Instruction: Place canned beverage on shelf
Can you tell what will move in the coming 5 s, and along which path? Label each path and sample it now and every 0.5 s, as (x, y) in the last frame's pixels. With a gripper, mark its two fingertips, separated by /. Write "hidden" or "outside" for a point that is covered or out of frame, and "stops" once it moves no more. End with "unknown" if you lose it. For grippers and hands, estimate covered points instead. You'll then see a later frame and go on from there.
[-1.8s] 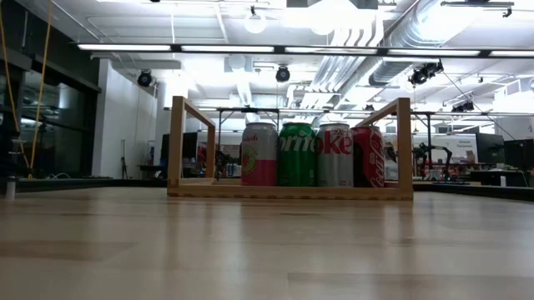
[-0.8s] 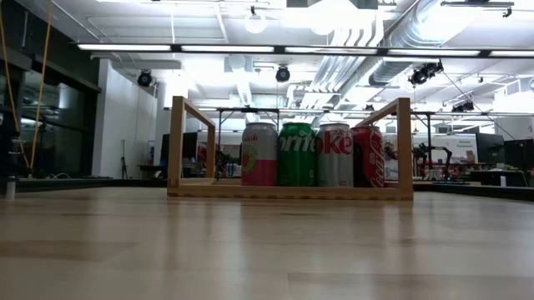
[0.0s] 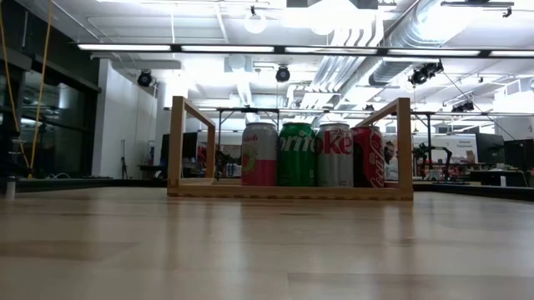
pink and white beverage can: hidden hidden hidden hidden (265, 41) (261, 100) (245, 61) hidden hidden hidden hidden
robot's left gripper: outside outside outside outside outside (172, 18)/outside (199, 14)/outside outside outside outside outside
robot's right gripper: outside outside outside outside (262, 29)/(276, 41) (266, 107)/(280, 111) (252, 37)/(260, 47) outside outside outside outside

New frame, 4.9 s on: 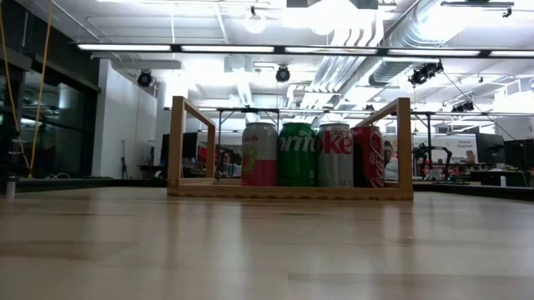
pink and white beverage can: hidden hidden hidden hidden hidden hidden hidden hidden (271, 34) (246, 91) (256, 131)
robot's left gripper: outside outside outside outside outside outside outside (255, 3)/outside (209, 28)/outside (194, 30)/(206, 11) (193, 31)/(204, 12)
robot's right gripper: outside outside outside/(271, 1) outside outside outside outside outside outside/(276, 22) (232, 66)/(247, 75) (238, 110)/(253, 116)

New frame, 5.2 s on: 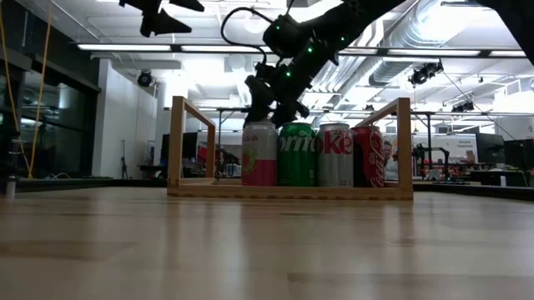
robot's left gripper: (192, 31)/(204, 11) (190, 33)/(203, 14) (190, 33)/(203, 14) (190, 32)/(203, 14) (190, 32)/(203, 14) (190, 32)/(203, 14) (190, 33)/(203, 14) (191, 26)/(204, 6) (191, 15)/outside (193, 13)/outside (197, 9)/outside
robot's right gripper: (247, 126)/(263, 131) (248, 129)/(263, 134) (253, 135)/(270, 139) (254, 136)/(271, 140) (255, 137)/(272, 140) (256, 138)/(273, 141) (257, 138)/(276, 142) (255, 106)/(270, 109) (263, 63)/(274, 68) (276, 67)/(282, 72) (312, 54)/(312, 55)

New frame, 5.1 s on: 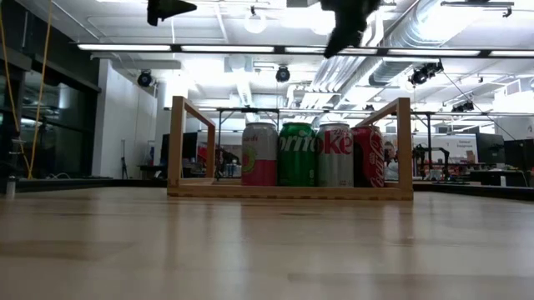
robot's left gripper: (197, 9)/outside (198, 3)/outside outside outside outside outside outside outside outside stops
robot's right gripper: (322, 56)/(322, 56) outside outside outside outside outside outside outside stops

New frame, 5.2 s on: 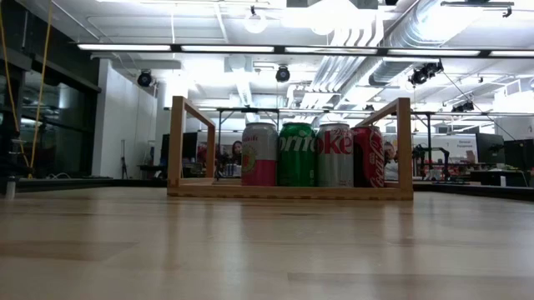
robot's left gripper: outside outside (156, 1)/(156, 1) (143, 30)/(143, 30) (145, 45)/(145, 45) stops
robot's right gripper: outside outside outside outside outside (401, 20)/(401, 20) (410, 59)/(410, 59) (414, 109)/(414, 109) (412, 115)/(412, 115) stops

